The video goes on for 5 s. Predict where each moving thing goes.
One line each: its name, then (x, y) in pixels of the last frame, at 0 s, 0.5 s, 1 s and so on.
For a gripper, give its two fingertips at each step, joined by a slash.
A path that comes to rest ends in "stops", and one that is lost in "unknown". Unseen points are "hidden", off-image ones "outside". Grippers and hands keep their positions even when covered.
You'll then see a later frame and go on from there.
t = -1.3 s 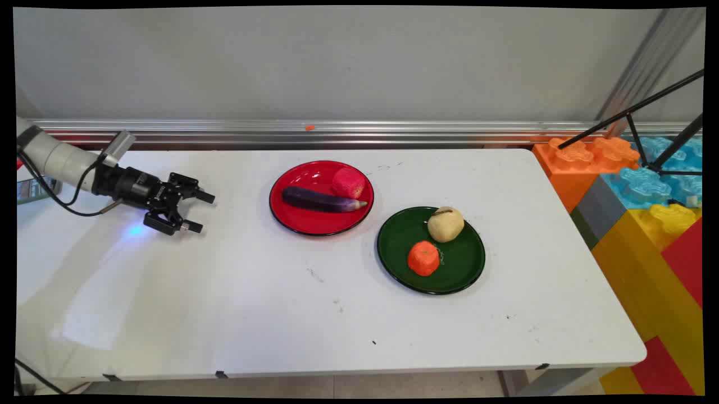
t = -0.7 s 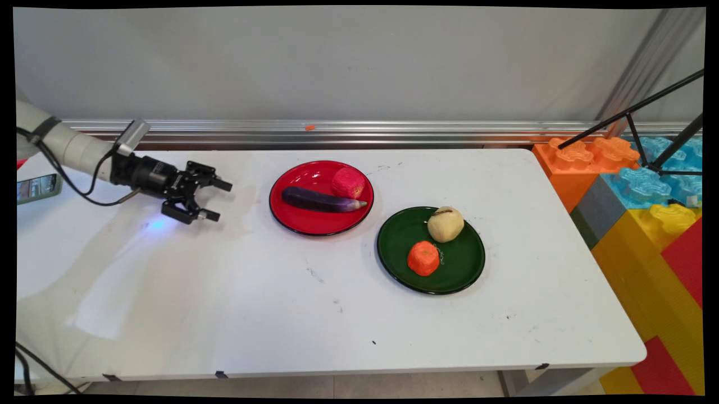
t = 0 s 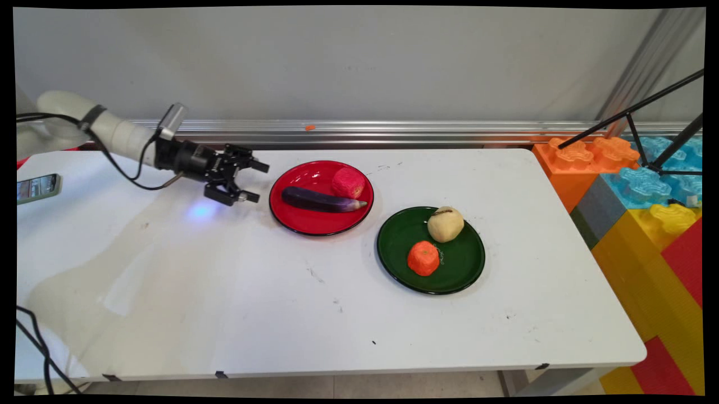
purple eggplant: (322, 201) (322, 201) (322, 201) (322, 201) (322, 201) (323, 200) (327, 197) (327, 197) (322, 210) (317, 230) (311, 250)
robot gripper: (268, 169)/(258, 199) (294, 165)/(284, 195) (304, 169)/(292, 201) (306, 177)/(294, 207) (307, 182)/(297, 209) (310, 188)/(303, 204) (313, 187)/(306, 201) (312, 186)/(305, 201) (305, 198)/(296, 213) (299, 216)/(289, 232) (293, 236)/(283, 252)

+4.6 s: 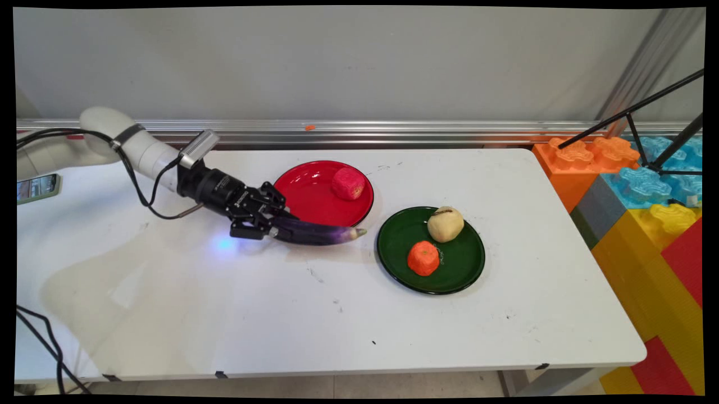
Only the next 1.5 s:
purple eggplant: (316, 233) (309, 254) (306, 266) (300, 279)
robot gripper: (298, 220)/(288, 236) (292, 240)/(281, 256) (290, 249)/(277, 267) (289, 247)/(267, 278)

